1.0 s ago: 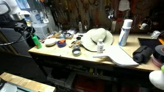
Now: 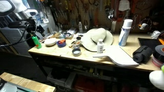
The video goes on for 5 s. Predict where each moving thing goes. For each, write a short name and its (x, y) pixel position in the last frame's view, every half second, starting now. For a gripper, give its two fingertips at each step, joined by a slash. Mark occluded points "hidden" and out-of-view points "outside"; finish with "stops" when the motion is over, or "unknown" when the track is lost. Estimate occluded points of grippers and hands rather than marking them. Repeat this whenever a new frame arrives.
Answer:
small round metal tin: (76, 52) (76, 52) (76, 52) (76, 52) (76, 52) (76, 52) (76, 52) (76, 52) (75, 52) (70, 52) (62, 47)
gripper: (44, 36)/(36, 36) (51, 40)/(44, 40) (52, 40)/(45, 40) (64, 47)/(57, 46) (68, 49)/(61, 48) (72, 47)/(65, 47) (75, 51)/(68, 51) (74, 52)/(70, 52) (73, 52)/(73, 52) (66, 52)/(66, 52) (55, 46)/(55, 46)

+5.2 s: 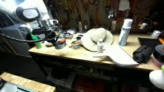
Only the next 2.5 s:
small round metal tin: (59, 45) (52, 35) (48, 36) (47, 38) (51, 41) (51, 41)
gripper: (56, 46)/(55, 46) (50, 36)/(50, 36) (43, 35)/(43, 35) (45, 38)/(45, 39) (49, 41)/(49, 41) (50, 41)/(48, 42)

